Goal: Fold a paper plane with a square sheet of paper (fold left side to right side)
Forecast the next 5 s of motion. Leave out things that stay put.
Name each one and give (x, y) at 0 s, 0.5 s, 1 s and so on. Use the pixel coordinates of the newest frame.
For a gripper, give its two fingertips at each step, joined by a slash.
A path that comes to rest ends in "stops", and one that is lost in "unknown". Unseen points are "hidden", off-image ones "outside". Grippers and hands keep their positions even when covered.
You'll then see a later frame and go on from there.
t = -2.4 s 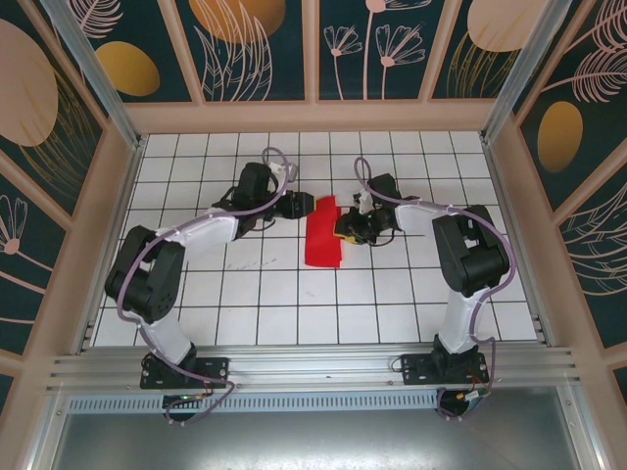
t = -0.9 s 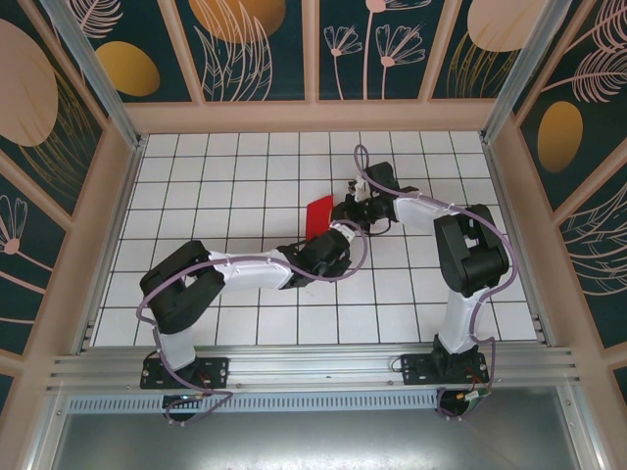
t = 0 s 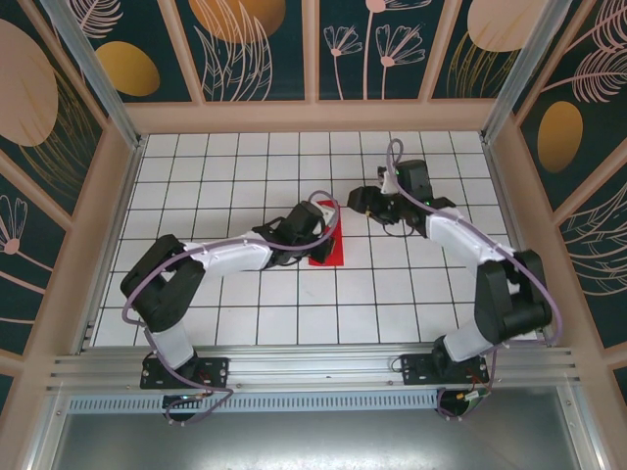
robot's left gripper: (330, 245)/(331, 245) (331, 250)/(332, 250) (322, 246)/(322, 246) (312, 244)/(313, 244) stops
robot's right gripper: (347, 202)/(360, 209) (339, 252)/(339, 252) (339, 259)/(339, 259) (340, 260)/(340, 260) (340, 260)/(340, 260) (340, 260)/(340, 260) (340, 260)/(340, 260) (339, 255)/(340, 255) (323, 231)/(323, 231) (319, 237)/(320, 237) (322, 239)/(322, 239)

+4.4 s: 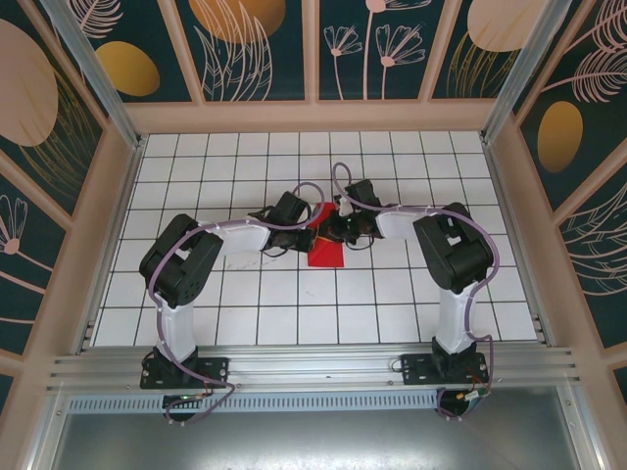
robot's left gripper: (310, 242)/(311, 242) (310, 241)/(311, 242) (310, 241)/(311, 242) (301, 236)/(310, 238) (320, 250)/(324, 250) (316, 262)/(319, 262) stops

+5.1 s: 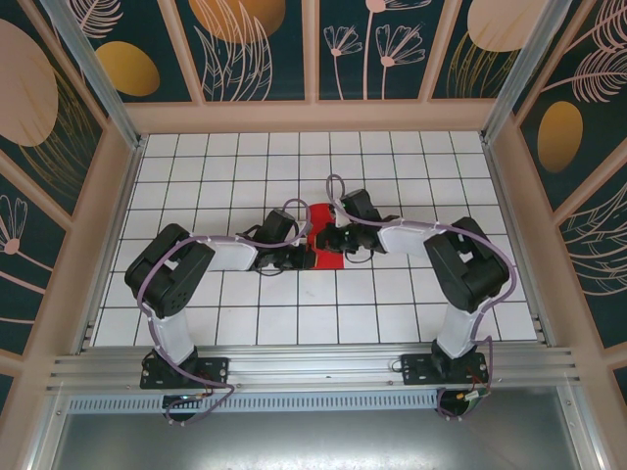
robot's left gripper: (315, 262)/(315, 262) (315, 262)/(315, 262) (314, 262)/(315, 262) (315, 262)/(315, 262) (315, 262)/(315, 262) (315, 262)/(315, 262) (321, 254)/(322, 254) (320, 259)/(321, 259) (314, 268)/(314, 268) (295, 248)/(302, 247) (307, 244)/(315, 242)
robot's right gripper: (316, 245)/(316, 245) (317, 250)/(317, 250) (321, 249)/(321, 249) (332, 241)/(332, 241) (344, 232)/(344, 232) (326, 235)/(326, 235) (327, 243)/(327, 243) (327, 244)/(327, 244) (327, 244)/(327, 244) (323, 235)/(331, 237) (336, 222)/(351, 225)

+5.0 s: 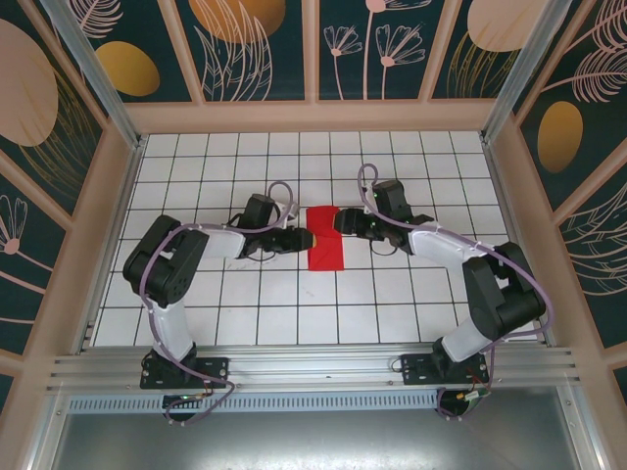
red paper sheet: (324, 238) (324, 238) (323, 238) (321, 235) (327, 206) (328, 165) (317, 162) (316, 164) (308, 178) (299, 219) (309, 238)
robot's left gripper: (307, 244)/(315, 242) (313, 240)/(314, 240) (310, 235)/(310, 235) (303, 235)/(311, 235) (273, 203)/(293, 200) (293, 178)/(298, 182) (309, 178)/(308, 183) (309, 184)/(309, 184) (310, 197)/(311, 197) (298, 230)/(299, 231) (311, 248)/(318, 251)
robot's right gripper: (336, 222)/(352, 225) (338, 223)/(358, 228) (327, 230)/(342, 237) (323, 234)/(325, 235) (337, 198)/(337, 198) (339, 165)/(339, 165) (328, 172)/(328, 172) (334, 172)/(336, 168) (400, 175)/(428, 180) (426, 195)/(457, 203) (429, 199)/(460, 207)

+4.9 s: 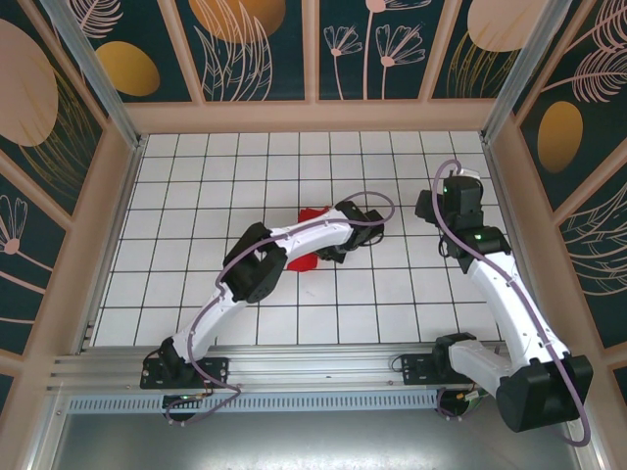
red paper sheet: (309, 239) (313, 235) (315, 234) (315, 233) (315, 233) (315, 233) (320, 232) stops
robot's left gripper: (311, 248)/(314, 250) (321, 236)/(342, 240) (274, 210)/(293, 204) (285, 226)/(300, 220) (289, 237)/(303, 230) (303, 235)/(307, 233) (310, 235)/(311, 235) (311, 236)/(311, 236) (312, 237)/(313, 237) (307, 240)/(314, 236) (293, 215)/(300, 212)
robot's right gripper: (429, 198)/(460, 206) (412, 204)/(441, 210) (343, 208)/(357, 212) (317, 202)/(329, 207) (319, 208)/(330, 212) (318, 208)/(330, 212) (329, 216)/(351, 212) (311, 277)/(333, 255) (309, 262)/(323, 245) (314, 251)/(314, 250) (317, 253)/(317, 253)

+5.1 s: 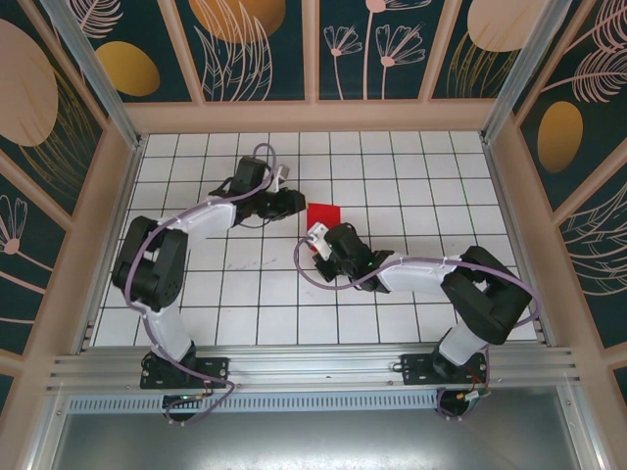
robot's left gripper: (301, 209)/(307, 206) (323, 216)/(328, 214) (322, 220)/(326, 219) stops
robot's right gripper: (318, 253)/(318, 253) (317, 254)/(318, 254) (324, 252)/(324, 252) (332, 243)/(332, 243) (336, 244)/(336, 244) stops

